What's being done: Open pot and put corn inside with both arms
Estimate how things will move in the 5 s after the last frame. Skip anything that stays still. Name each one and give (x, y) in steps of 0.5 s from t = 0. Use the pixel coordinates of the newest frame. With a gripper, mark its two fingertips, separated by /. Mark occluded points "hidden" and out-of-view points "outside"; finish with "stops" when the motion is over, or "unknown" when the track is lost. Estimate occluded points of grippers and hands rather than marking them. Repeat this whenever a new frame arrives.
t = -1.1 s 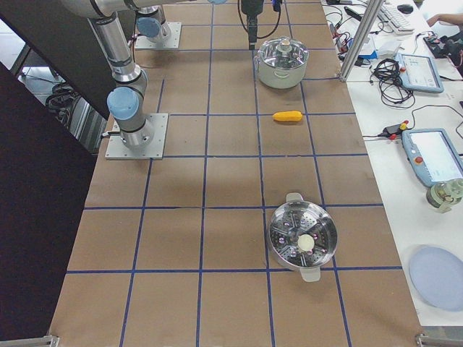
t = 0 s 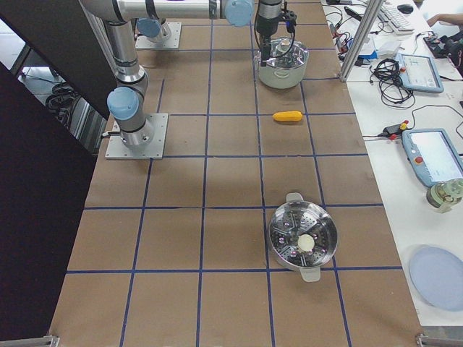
yellow corn cob: (287, 116) (287, 116) (287, 116) (287, 116) (286, 105) (284, 92) (285, 72) (287, 51) (283, 62) stops
glass pot lid: (283, 51) (283, 51) (283, 51) (283, 51) (283, 47) (284, 42) hidden hidden (273, 33) stops
left gripper: (263, 67)/(263, 60) (279, 95)/(279, 88) (290, 117)/(290, 109) (291, 122)/(291, 115) (290, 110)/(289, 103) (288, 96)/(288, 89) (289, 76)/(289, 70) (289, 56)/(289, 50) (285, 67)/(285, 60) (272, 61)/(272, 55) (258, 53)/(258, 47)
right gripper: outside outside (289, 32)/(283, 24) (291, 45)/(284, 38) (289, 40)/(284, 35) (288, 34)/(284, 31) outside outside outside outside outside

